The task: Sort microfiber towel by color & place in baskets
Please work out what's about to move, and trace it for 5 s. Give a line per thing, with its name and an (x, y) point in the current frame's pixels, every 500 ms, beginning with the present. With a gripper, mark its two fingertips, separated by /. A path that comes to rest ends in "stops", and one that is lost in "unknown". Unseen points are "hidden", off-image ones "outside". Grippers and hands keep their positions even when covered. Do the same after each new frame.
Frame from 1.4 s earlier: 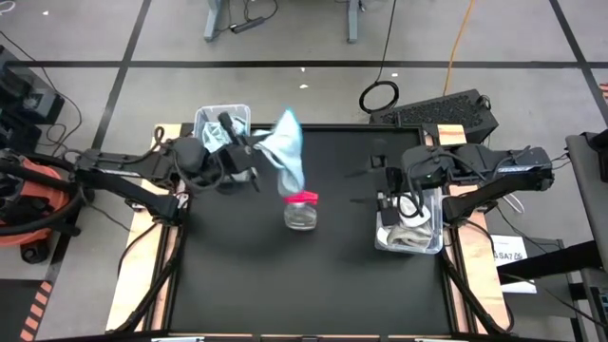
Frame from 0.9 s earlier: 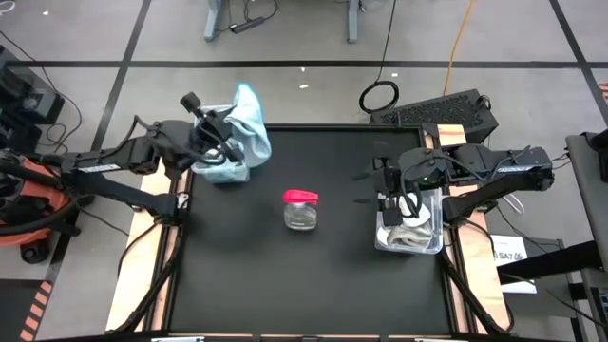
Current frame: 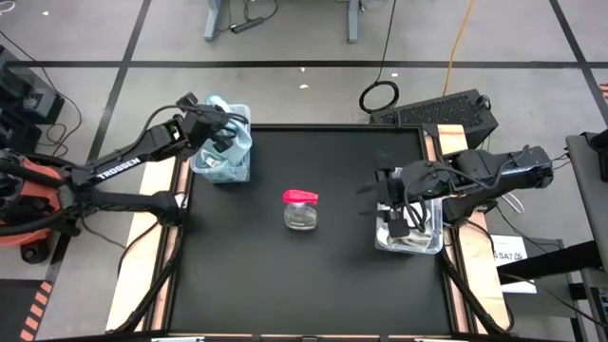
robot's left gripper: (216, 111)/(217, 111) (223, 127)/(224, 128) (224, 141)/(225, 141) (224, 138)/(227, 142) (215, 129)/(221, 137) (214, 137)/(219, 146) (200, 151)/(202, 162) (208, 165)/(209, 175) (206, 170)/(205, 182) (214, 177)/(211, 189) (224, 185)/(222, 196)
robot's right gripper: (360, 213)/(356, 195) (361, 216)/(357, 198) (361, 217)/(357, 199) (361, 219)/(357, 200) (362, 213)/(359, 195) (383, 199)/(381, 180) (399, 195)/(397, 176) (399, 203)/(396, 184) stops

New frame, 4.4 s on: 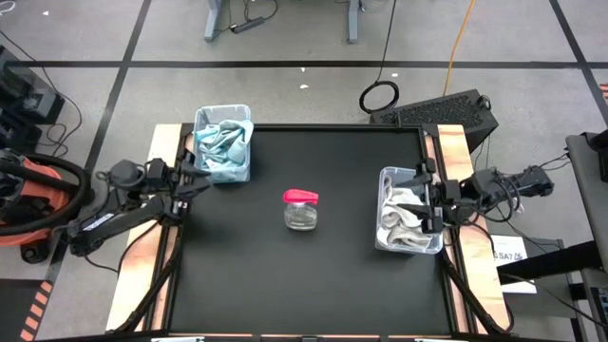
robot's left gripper: (212, 174)/(209, 186) (223, 184)/(220, 195) (230, 190)/(227, 201) (234, 194)/(231, 204) stops
robot's right gripper: (397, 205)/(396, 187) (399, 203)/(398, 186) (394, 205)/(394, 188) (387, 210)/(387, 194) stops

